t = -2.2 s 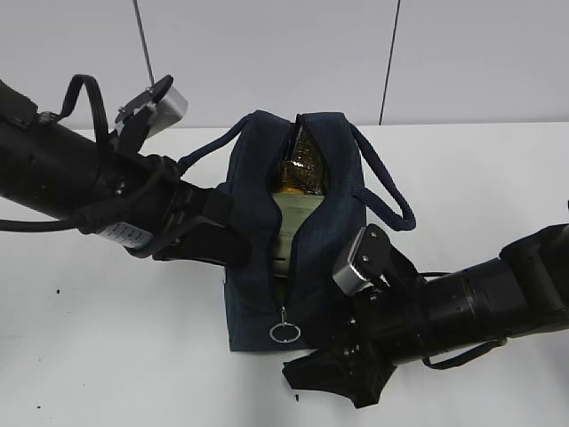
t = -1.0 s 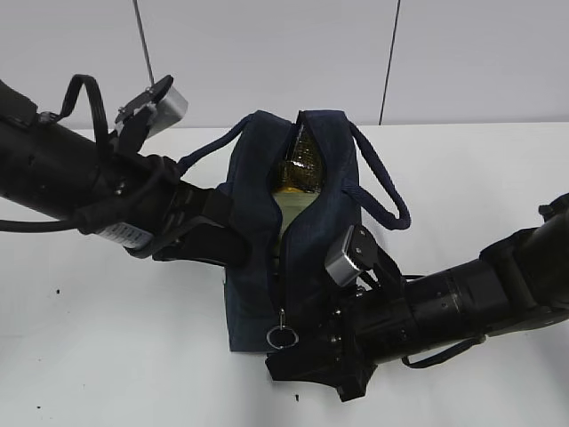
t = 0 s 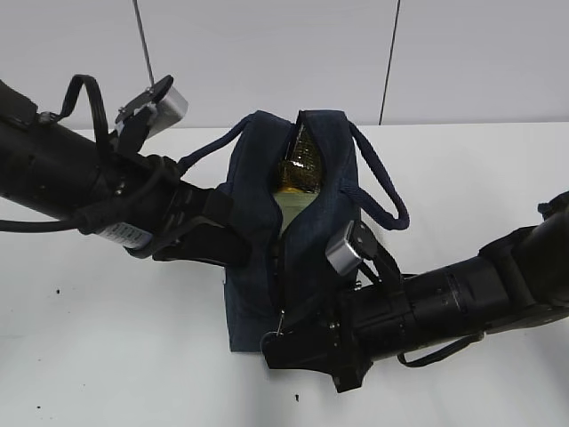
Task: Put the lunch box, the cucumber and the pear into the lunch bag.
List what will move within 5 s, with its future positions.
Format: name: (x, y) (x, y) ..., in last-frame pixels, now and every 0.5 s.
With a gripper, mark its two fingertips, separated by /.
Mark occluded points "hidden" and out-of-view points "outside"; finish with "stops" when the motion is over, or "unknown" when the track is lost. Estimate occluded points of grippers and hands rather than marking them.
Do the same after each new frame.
robot's left gripper: (248, 256)/(248, 256) (247, 260)/(250, 260) (240, 269)/(262, 266) (241, 274)/(263, 271) (246, 277)/(268, 273) (248, 278)/(270, 273) (251, 268)/(265, 265) (257, 265)/(258, 265) (258, 263)/(258, 263) (259, 263)/(259, 263) (251, 282)/(252, 282)
robot's right gripper: (268, 355)/(268, 355) (267, 375)/(267, 375) (278, 374)/(278, 374) (298, 341)/(298, 341) (305, 305)/(305, 305) (295, 236)/(295, 236) (294, 226)/(294, 225) (293, 202)/(294, 202) (288, 174)/(289, 173) (282, 146)/(283, 146) (283, 128)/(283, 128)

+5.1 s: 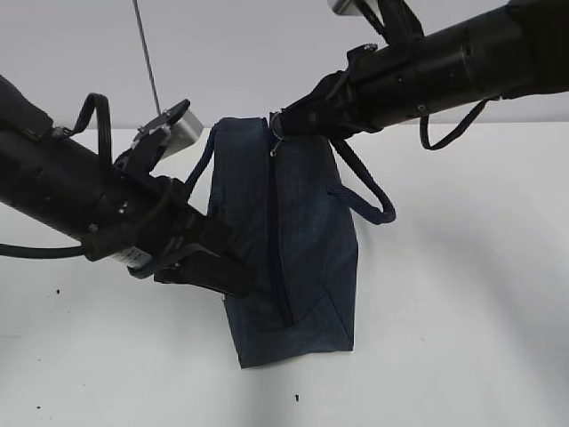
navy lunch bag: (285, 240) (286, 245) (286, 249) (286, 253) (286, 252) (284, 251) (283, 251) (282, 248) (282, 250) (288, 249) (294, 248)
robot's left gripper: (250, 287)/(250, 287) (245, 299)/(246, 299) (243, 307)/(243, 307) (242, 309)/(243, 309) (200, 270)/(223, 269) (184, 150)/(207, 138) (211, 150)/(234, 137) (229, 138)/(236, 133) (234, 140)/(235, 139) (242, 140)/(243, 139) (255, 129)/(256, 128)
robot's right gripper: (290, 123)/(290, 123) (292, 100)/(293, 100) (280, 100)/(280, 100) (278, 106)/(278, 106) (278, 107)/(278, 107) (278, 107)/(278, 107) (278, 107)/(278, 107) (278, 108)/(278, 108) (279, 108)/(279, 108) (293, 107)/(294, 107) (299, 121)/(299, 121)

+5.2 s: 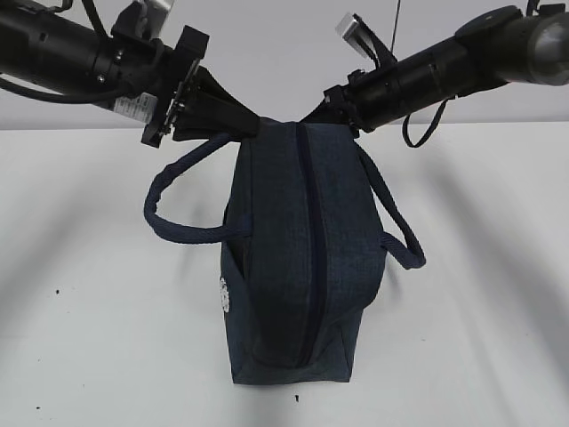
navy lunch bag: (296, 248) (298, 251) (295, 249) (292, 247) (283, 250) stops
robot's left gripper: (257, 129)/(257, 128) (257, 128)/(258, 127) (256, 129)/(257, 128) (251, 126)/(252, 124) (237, 123)/(257, 104) (180, 92)/(202, 79) (56, 74)/(93, 73) outside outside outside outside
robot's right gripper: (301, 135)/(301, 135) (306, 154)/(306, 154) (304, 144)/(304, 144) (297, 99)/(309, 102) (292, 104)/(309, 112) (316, 77)/(336, 82) outside outside stops

